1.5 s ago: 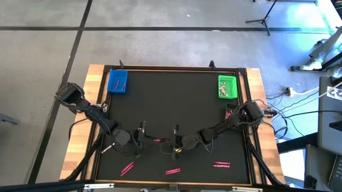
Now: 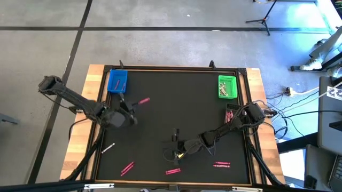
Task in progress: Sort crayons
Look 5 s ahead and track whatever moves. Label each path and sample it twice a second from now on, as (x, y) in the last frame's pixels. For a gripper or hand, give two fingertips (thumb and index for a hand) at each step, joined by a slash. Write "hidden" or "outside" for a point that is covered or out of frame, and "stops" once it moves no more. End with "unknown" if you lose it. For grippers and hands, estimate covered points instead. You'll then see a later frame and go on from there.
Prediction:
pink crayon: (142, 102) (126, 85) hidden hidden hidden (115, 84) stops
left gripper: (138, 102)/(139, 105) (123, 86)/(125, 87) (116, 85)/(119, 86) (114, 85)/(117, 86) (117, 87)/(123, 91) (131, 108)/(130, 116) (122, 124)/(119, 131) (115, 133)/(120, 139) (108, 142)/(114, 148) (107, 146)/(111, 150) (110, 145)/(112, 148)

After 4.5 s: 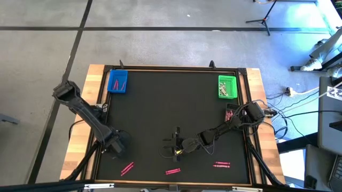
white crayon: (108, 148) hidden hidden hidden (139, 141) (146, 140) (154, 142) (156, 143) (157, 144) (157, 144) (170, 131)
left gripper: (107, 146)/(111, 150) (110, 145)/(112, 148) (112, 144)/(114, 146) (126, 142)/(126, 144) (142, 140)/(141, 143) (150, 139)/(149, 141) (157, 141)/(157, 143) (159, 143)/(158, 145) (159, 143)/(158, 146) (156, 140)/(154, 147) (153, 139)/(152, 147)
right gripper: (163, 140)/(163, 147) (163, 140)/(163, 147) (163, 140)/(163, 147) (162, 141)/(162, 148) (161, 140)/(161, 148) (161, 138)/(161, 147) (158, 138)/(158, 148) (157, 141)/(157, 146) (157, 143)/(157, 145) (157, 143)/(157, 145) (169, 130)/(169, 132)

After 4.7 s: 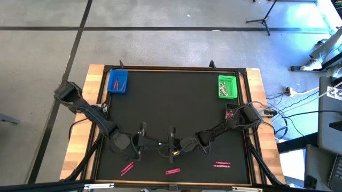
white crayon: (158, 143) (178, 123) (199, 103) hidden hidden hidden hidden (231, 87) stops
right gripper: (157, 142)/(157, 145) (178, 122)/(177, 124) (198, 102)/(197, 104) (213, 90)/(212, 92) (228, 86)/(228, 88) (230, 86)/(232, 87) (227, 85)/(232, 88) (215, 94)/(215, 101) (220, 122)/(221, 129) (223, 143)/(225, 150) (224, 153)/(225, 160)

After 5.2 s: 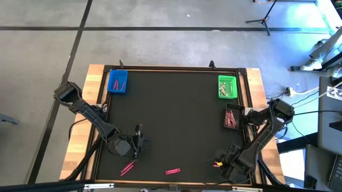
pink crayon: (222, 163) (222, 163) (222, 163) (222, 163) hidden hidden hidden (190, 120) (178, 122) hidden hidden
left gripper: (150, 141)/(149, 148) (150, 141)/(149, 148) (150, 141)/(149, 148) (150, 141)/(149, 148) (150, 141)/(149, 148) (150, 141)/(149, 148) (151, 141)/(152, 147) (153, 138)/(154, 144) (157, 128)/(158, 137) (161, 127)/(161, 135) (162, 131)/(161, 136)
right gripper: (224, 157)/(225, 164) (224, 159)/(225, 164) (224, 160)/(224, 165) (224, 161)/(224, 164) (224, 158)/(224, 161) (222, 144)/(221, 146) (211, 127)/(210, 130) (192, 119)/(190, 122) (173, 122)/(172, 124) (162, 127)/(162, 129) (160, 131)/(160, 135)

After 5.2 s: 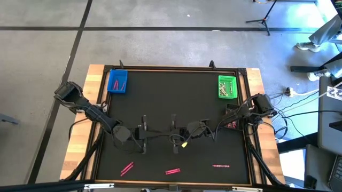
pink crayon: hidden hidden (142, 108) hidden hidden (118, 85) hidden (118, 85) stops
left gripper: (162, 132)/(162, 134) (158, 131)/(158, 133) (144, 107)/(144, 109) (128, 88)/(129, 90) (120, 82)/(122, 83) (116, 84)/(121, 86) (123, 86)/(128, 91) (140, 103)/(140, 110) (152, 111)/(150, 117) (140, 126)/(137, 133) (126, 147)/(129, 152)
right gripper: (160, 131)/(160, 136) (165, 130)/(165, 139) (167, 134)/(166, 143) (167, 134)/(166, 143) (167, 134)/(166, 143) (167, 134)/(166, 143) (167, 134)/(166, 143) (169, 129)/(167, 137) stops

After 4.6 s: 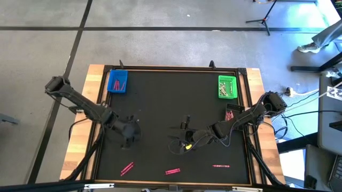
left gripper: (136, 130)/(133, 137) (123, 151)/(128, 156) (124, 157)/(129, 162) (124, 163)/(129, 168) (125, 164)/(129, 168) (125, 165)/(129, 169) (126, 166)/(128, 169) (121, 163)/(122, 165) (118, 163)/(119, 165) (114, 164)/(116, 166) (118, 162)/(119, 164)
hand on the left: outside outside outside outside outside outside outside outside outside (308, 76)/(309, 81) (265, 51)/(266, 55)

